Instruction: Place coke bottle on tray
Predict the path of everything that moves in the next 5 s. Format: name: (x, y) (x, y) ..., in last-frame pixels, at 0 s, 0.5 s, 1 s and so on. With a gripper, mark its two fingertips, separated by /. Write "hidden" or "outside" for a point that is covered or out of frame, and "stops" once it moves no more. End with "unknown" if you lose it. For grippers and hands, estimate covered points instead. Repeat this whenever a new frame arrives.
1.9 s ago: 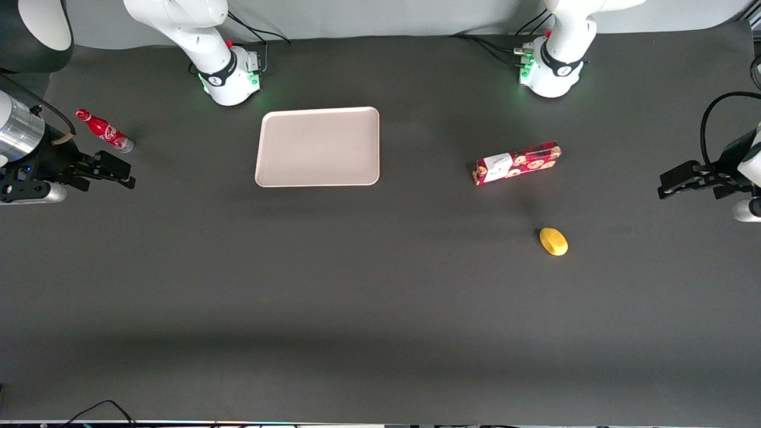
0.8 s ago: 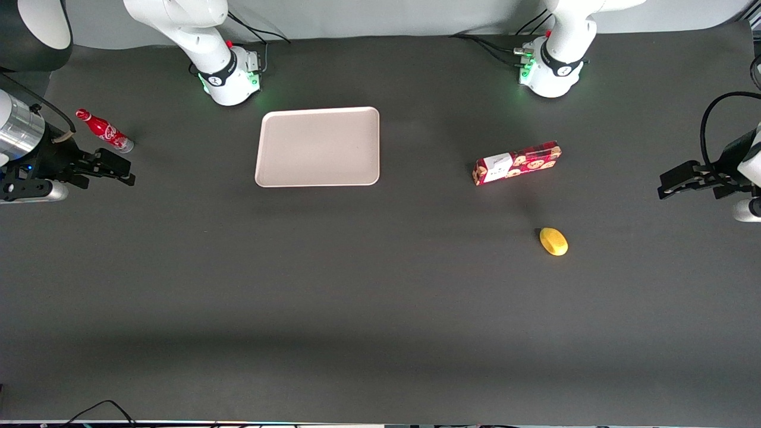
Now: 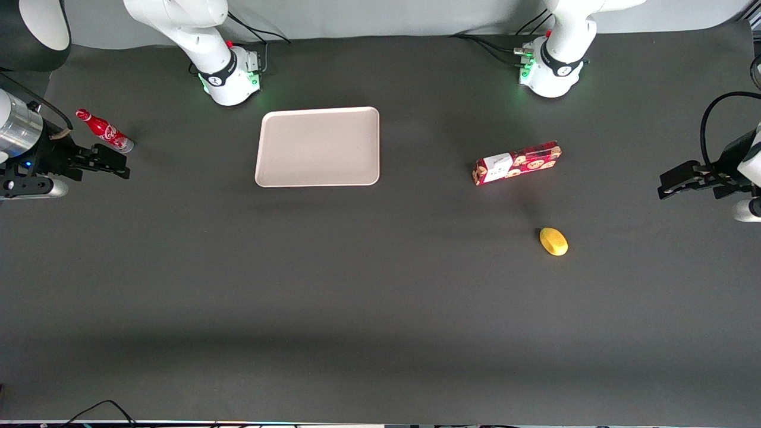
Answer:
gripper: (84, 177)/(127, 175) (36, 150)/(79, 149) (21, 109)/(59, 108) (50, 103)/(80, 101) (58, 109)/(87, 108) (64, 113)/(91, 113) (75, 113)/(99, 114) (79, 112)/(101, 113) (78, 111)/(99, 113) (77, 114)/(98, 116) (85, 117)/(93, 118)

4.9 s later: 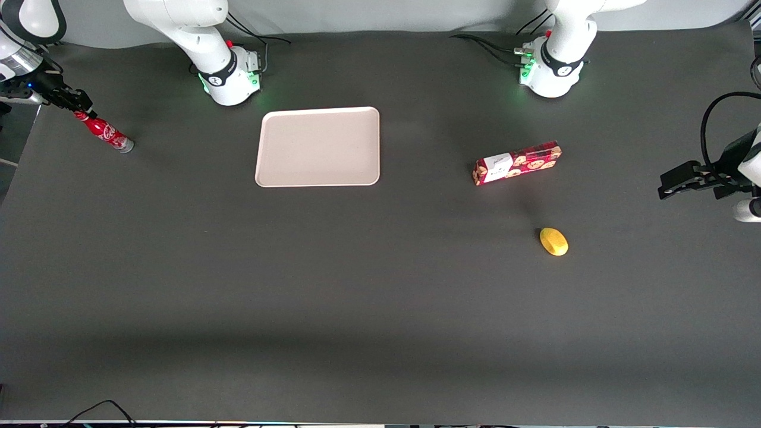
red coke bottle: (107, 132) (106, 134) (87, 134) (69, 141) (87, 150) (151, 154) (215, 158) (272, 161) (269, 158) (266, 154) (265, 152)
gripper: (85, 117)/(95, 118) (85, 118)/(93, 119) (66, 119)/(76, 121) (41, 122)/(53, 124) (58, 132)/(70, 135) (154, 141)/(165, 144) (238, 149)/(247, 153) (256, 147)/(265, 150) (252, 141)/(261, 144) (248, 141)/(258, 144) (243, 139)/(263, 145)

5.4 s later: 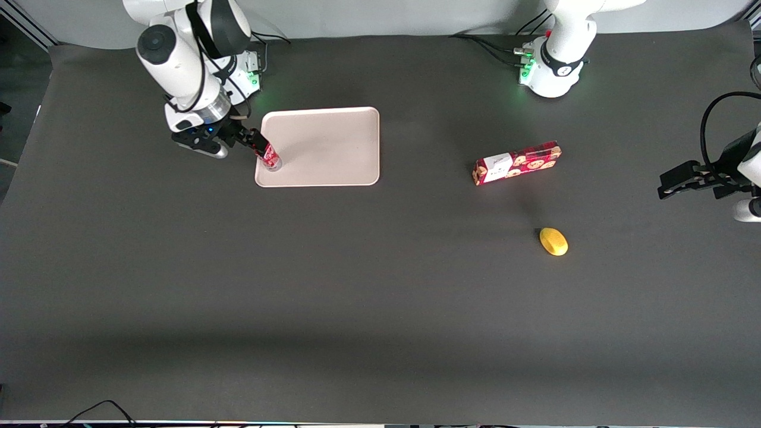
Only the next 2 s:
gripper: (234, 145)/(263, 154) (201, 176)/(229, 188) (166, 206)/(194, 220) (111, 193)/(140, 206) (112, 213)/(142, 226)

